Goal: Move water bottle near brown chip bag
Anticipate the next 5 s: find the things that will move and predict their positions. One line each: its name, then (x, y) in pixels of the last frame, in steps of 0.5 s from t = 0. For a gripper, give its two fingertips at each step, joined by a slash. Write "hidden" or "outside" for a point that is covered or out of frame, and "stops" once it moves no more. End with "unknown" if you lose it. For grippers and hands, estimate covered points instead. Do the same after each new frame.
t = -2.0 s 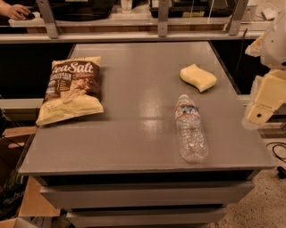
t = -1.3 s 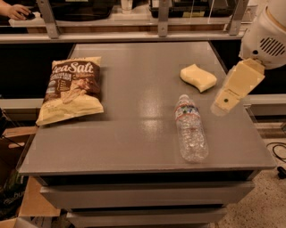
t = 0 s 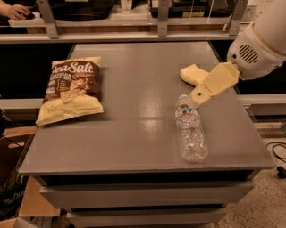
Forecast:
clear plastic water bottle: (191, 129) (191, 129) (191, 129) (191, 129) (189, 129) (187, 127) (184, 120) (187, 103) (185, 89) (173, 80) (158, 73)
robot gripper with yellow fingers: (189, 105)/(238, 81) (174, 106)/(230, 95) (159, 107)/(222, 110) (154, 113)/(214, 121) (161, 120)/(203, 123) (168, 121)/(196, 120) (167, 115)/(194, 114) (169, 98)/(197, 96) (167, 84)/(195, 81) (158, 77)/(185, 75) (145, 71)/(170, 71)

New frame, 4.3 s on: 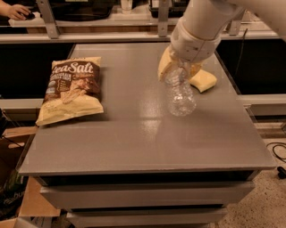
clear plastic water bottle: (178, 84) (164, 75) (148, 70) (136, 72) (128, 73) (122, 74) (117, 75) (116, 77) (116, 80) (117, 80) (116, 82)
robot gripper with yellow fingers: (161, 80)/(189, 77) (150, 72)/(175, 71) (136, 68)/(158, 69) (124, 69)/(147, 71) (117, 70)/(139, 71) (110, 70)/(132, 70) (105, 70)/(127, 71) (103, 72)/(125, 74) (104, 74)/(126, 77) (105, 75)/(127, 78) (99, 72)/(134, 79)

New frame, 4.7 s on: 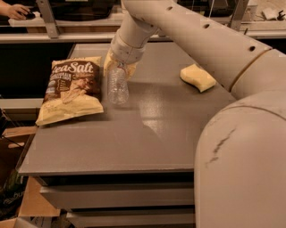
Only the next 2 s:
clear plastic water bottle: (118, 81) (115, 83) (113, 85) (120, 85) (130, 83)
robot gripper with yellow fingers: (105, 76)/(128, 79) (96, 70)/(137, 79) (86, 65)/(145, 80) (90, 61)/(149, 77) (98, 50)/(156, 71)

